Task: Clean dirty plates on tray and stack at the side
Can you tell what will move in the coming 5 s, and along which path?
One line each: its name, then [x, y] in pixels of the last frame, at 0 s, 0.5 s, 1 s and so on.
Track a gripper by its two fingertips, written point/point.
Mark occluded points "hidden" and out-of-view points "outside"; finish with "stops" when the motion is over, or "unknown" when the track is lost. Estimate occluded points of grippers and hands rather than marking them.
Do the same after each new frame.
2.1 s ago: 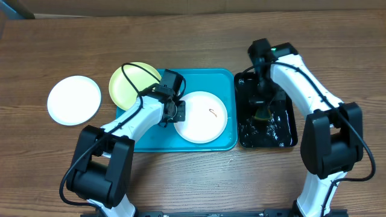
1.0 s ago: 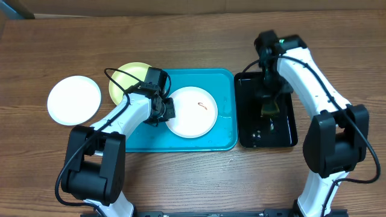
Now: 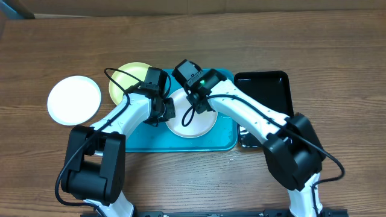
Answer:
white plate: [192, 112] [192, 112] [192, 113] [192, 113] [192, 113] [192, 113] [192, 113] [195, 114] [197, 110] [197, 83] [232, 84]
green and yellow sponge: hidden hidden hidden [188, 108] [215, 83] [266, 95] [268, 101] stops
robot's left gripper: [166, 116]/[166, 116] [166, 116]/[166, 116] [167, 116]/[167, 116] [167, 116]/[167, 116] [166, 116]/[167, 116] [164, 117]/[169, 116] [161, 118]/[171, 116] [161, 119]/[172, 117] [170, 120]/[170, 120] [169, 84]/[170, 84] [204, 79]/[205, 79]
robot's right gripper: [210, 97]/[210, 97] [207, 99]/[207, 99] [203, 106]/[204, 105] [191, 114]/[191, 114] [218, 83]/[218, 83] [266, 94]/[266, 94] [260, 101]/[273, 103] [265, 74]/[292, 79] [294, 68]/[320, 79] stops

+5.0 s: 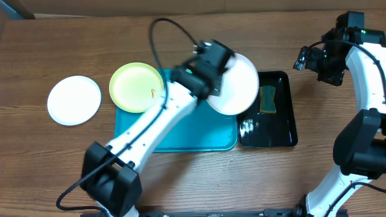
white plate: [232, 84] [267, 80] [269, 77] [262, 76] [226, 80] [162, 87] [97, 94] [73, 99] stops
robot's left gripper: [204, 79]/[205, 79] [238, 80]/[238, 80] [246, 77]/[247, 77] [243, 75]/[243, 75] [195, 66]/[195, 66] [76, 87]/[76, 87] [47, 110]/[47, 110] [42, 123]/[55, 106] [82, 92]/[93, 83] [98, 81]/[110, 76] [105, 89]/[117, 84]

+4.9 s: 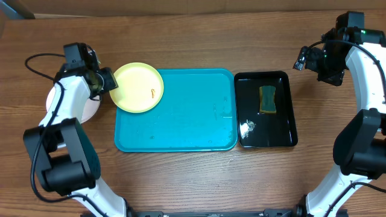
yellow plate: [136, 87] [147, 89] [150, 95] [149, 95] [146, 95] [145, 95] [145, 95] [145, 95] [156, 98] [170, 102] [177, 105]
robot's left gripper: [102, 87]/[115, 81] [122, 90]/[123, 89] [142, 95]/[147, 93] [124, 81]/[135, 80] [136, 96]/[137, 96] [149, 90]/[151, 90] [123, 74]/[133, 74] [120, 85]/[129, 85] [130, 88]/[134, 88] [152, 98]/[160, 98] [153, 93]/[158, 93]

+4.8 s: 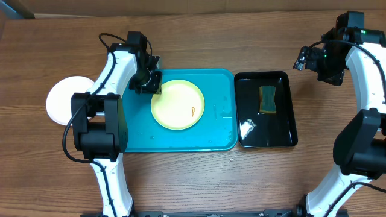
yellow plate: [177, 105] [177, 105] [180, 104] [181, 103] [181, 103] [181, 104] [181, 104] [181, 104] [181, 104] [182, 102] [183, 99]
green and yellow sponge: [268, 99] [268, 99] [268, 100] [267, 102] [269, 108] [272, 111] stops
robot's left gripper: [152, 92]/[160, 92] [154, 98]/[157, 98] [157, 103]/[157, 103] [156, 109]/[158, 109] [155, 110]/[158, 110] [154, 110]/[158, 110] [152, 110]/[159, 109] [152, 109]/[160, 108] [151, 109]/[160, 107] [152, 101]/[163, 100] [158, 102]/[159, 102]
robot's right gripper: [294, 68]/[320, 79] [289, 66]/[314, 78] [263, 89]/[286, 94] [263, 109]/[280, 110] [266, 116]/[280, 117] [259, 99]/[278, 101] [259, 99]/[280, 101] [263, 106]/[282, 108] [268, 106]/[282, 108] [271, 111]/[272, 111] [271, 109]/[271, 109]

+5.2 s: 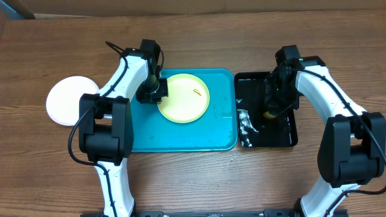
yellow plate: [183, 98] [184, 101] [187, 105] [191, 108] stops
green and yellow sponge: [272, 110] [272, 109] [271, 108] [268, 106] [264, 104] hidden hidden hidden [205, 98] stops
robot's left gripper: [159, 103]/[159, 103] [159, 107]/[159, 107] [163, 108]/[163, 108] [165, 109]/[166, 109] stops
robot's right gripper: [271, 108]/[271, 108] [272, 107]/[272, 107] [272, 109]/[272, 109] [268, 102]/[268, 102] [251, 95]/[252, 95] [209, 90]/[210, 90] [209, 102]/[212, 101] [209, 101]/[210, 100] [202, 101]/[213, 98] [205, 102]/[215, 99] [209, 98]/[211, 97]

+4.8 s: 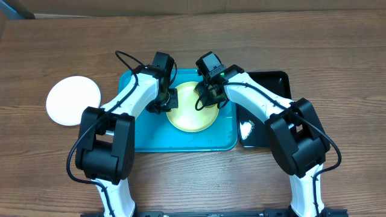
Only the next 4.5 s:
yellow plate: [192, 107] [192, 107] [192, 107] [192, 107] [191, 108] [204, 92] [217, 76] [233, 69] [253, 75] [173, 58]
green and yellow sponge: [205, 96] [204, 95] [223, 96] [242, 96] [261, 96] [262, 99] [263, 101] [263, 102] hidden [263, 102]
robot's left gripper: [167, 109]/[167, 109] [167, 109]/[167, 109] [166, 109]/[166, 109] [166, 109]/[167, 109] [163, 111]/[168, 111] [164, 111]/[168, 110] [163, 87]/[163, 87] [220, 66]/[220, 66] [233, 70]/[233, 70] [142, 55]/[142, 55]
robot's right gripper: [208, 98]/[212, 97] [208, 99]/[210, 99] [196, 111]/[198, 110] [219, 82]/[221, 82] [261, 99]/[263, 100] [259, 87]/[281, 92] [329, 51]/[353, 69] [336, 52]/[360, 71] stops

